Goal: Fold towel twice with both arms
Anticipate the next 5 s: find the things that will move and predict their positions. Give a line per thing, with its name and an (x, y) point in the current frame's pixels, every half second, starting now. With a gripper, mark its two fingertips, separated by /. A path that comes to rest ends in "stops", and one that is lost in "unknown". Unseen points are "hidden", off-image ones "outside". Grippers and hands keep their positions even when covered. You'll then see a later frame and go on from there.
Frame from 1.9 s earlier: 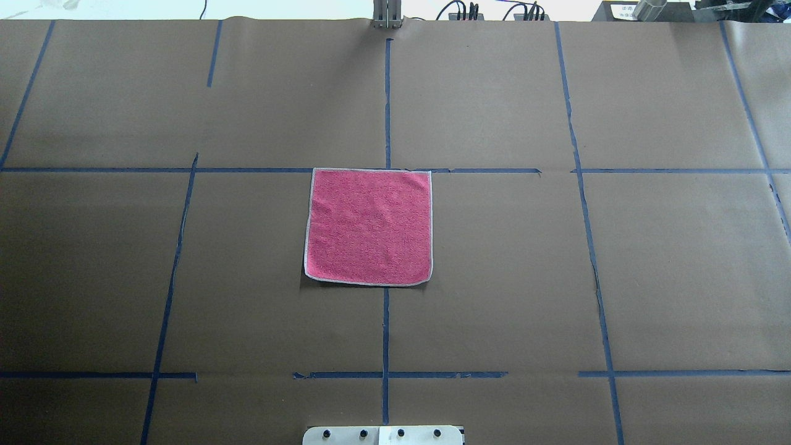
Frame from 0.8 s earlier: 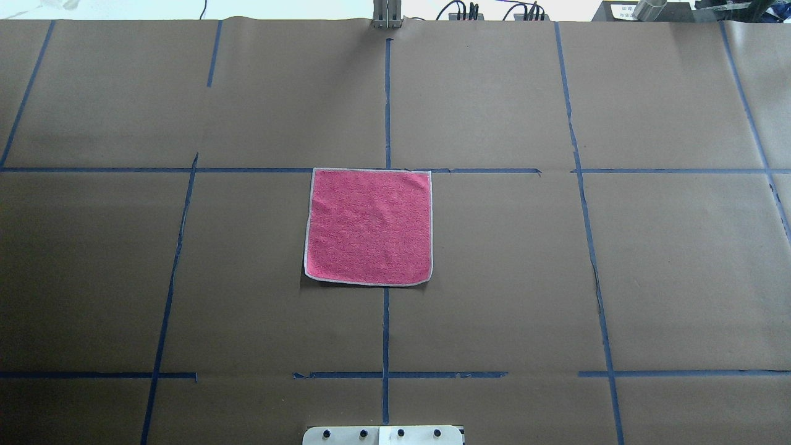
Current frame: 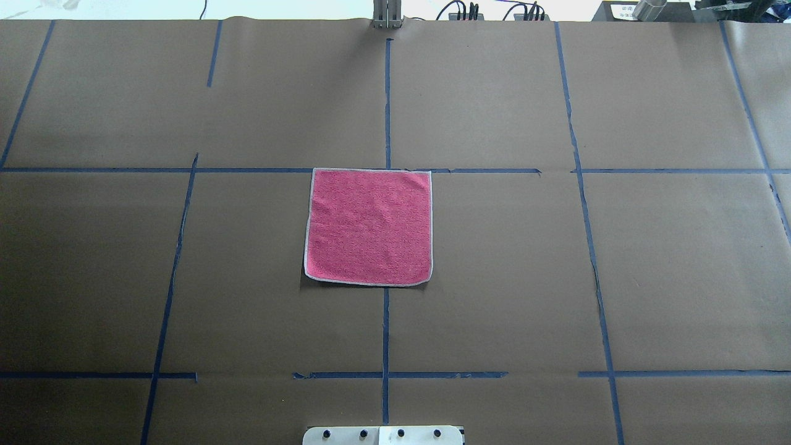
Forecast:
robot's left gripper: outside outside/(48, 143) (165, 206)/(218, 191) (253, 258)/(297, 241) (284, 267)/(315, 254) (294, 273)/(317, 264) (300, 276)/(315, 270) (309, 274)/(309, 273) stops
robot's right gripper: outside outside (702, 128)/(747, 135) (604, 142)/(650, 154) (530, 163)/(576, 178) (515, 170)/(562, 186) (512, 174)/(558, 191) (499, 193)/(545, 207) (452, 226)/(497, 242) (420, 249)/(464, 264) (415, 266)/(449, 277)

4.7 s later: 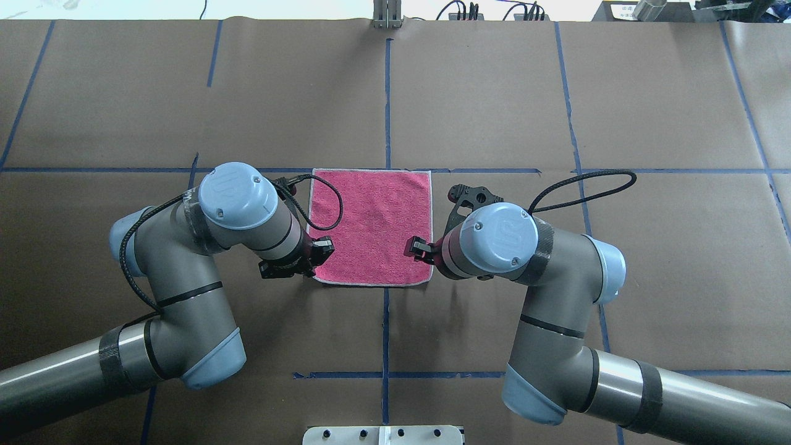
pink and grey towel: (370, 227) (370, 227) (370, 227) (370, 227) (370, 227) (370, 223) (370, 215) (371, 207) (370, 200) (370, 194) (372, 185)
robot's left gripper: (311, 273)/(311, 272) (311, 272)/(312, 272) (311, 272)/(311, 272) (311, 272)/(311, 272) (310, 272)/(310, 272) (311, 270)/(311, 270) (310, 251)/(310, 251) (318, 224)/(318, 224) (315, 199)/(316, 199) (320, 181)/(320, 181) (301, 163)/(308, 159)
robot's right gripper: (418, 259)/(458, 272) (415, 271)/(445, 280) (418, 276)/(442, 283) (424, 277)/(438, 281) (429, 278)/(432, 278) (427, 271)/(427, 271) (432, 246)/(432, 246) (435, 225)/(435, 225) (429, 195)/(429, 195) (422, 169)/(422, 169) (433, 148)/(439, 151)

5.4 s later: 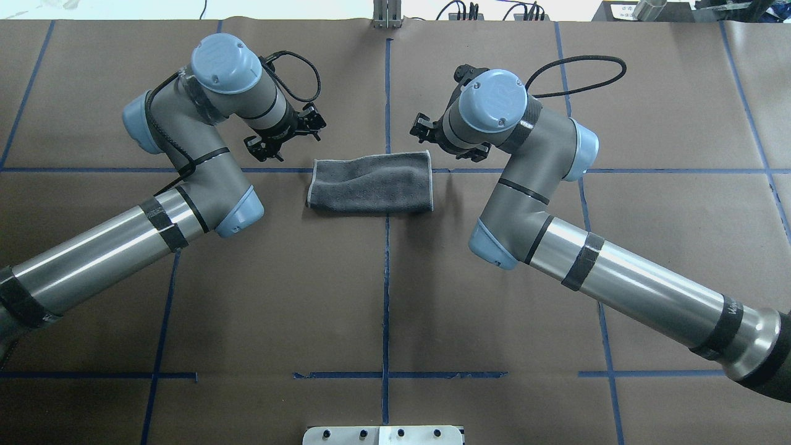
pink and grey towel: (372, 184) (372, 184) (372, 184) (372, 184) (372, 184) (372, 184) (371, 186) (380, 185) (394, 184) (402, 185) (409, 186)
robot's left gripper: (285, 158)/(317, 141) (282, 172)/(320, 148) (303, 211)/(327, 193) (313, 228)/(334, 213) (305, 217)/(325, 203) (305, 219)/(324, 205) (313, 216)/(320, 211) (327, 202)/(328, 202) (372, 181)/(373, 180) (421, 176)/(422, 176) (437, 195)/(438, 195)
robot's right gripper: (423, 139)/(456, 154) (418, 138)/(457, 156) (440, 130)/(479, 151) (458, 119)/(498, 141) (467, 119)/(506, 141) (473, 120)/(512, 143) (477, 120)/(516, 143) (487, 121)/(527, 143) (552, 142)/(594, 163) (602, 168)/(645, 185) (607, 171)/(651, 187)

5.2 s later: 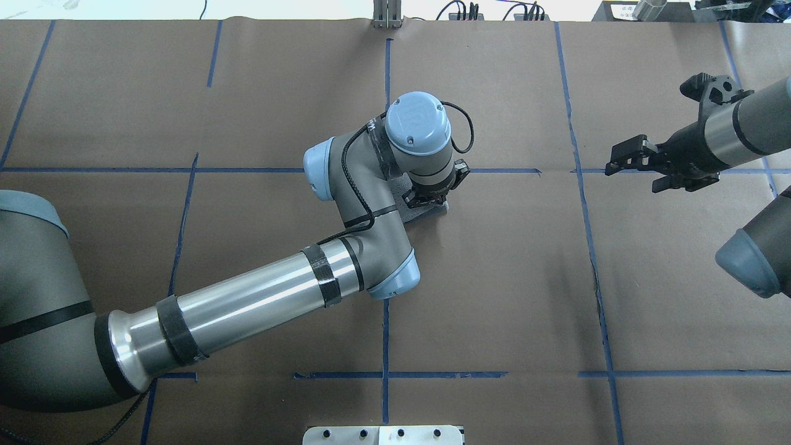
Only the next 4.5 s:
robot's left gripper: (440, 200)/(441, 199) (428, 194)/(460, 175) (358, 169)/(398, 144) (199, 171)/(248, 158) (12, 160)/(64, 154) outside outside stops
robot's right gripper: (607, 171)/(651, 187) (608, 171)/(651, 186) (635, 170)/(679, 181) (726, 167)/(774, 166) outside outside outside outside stops

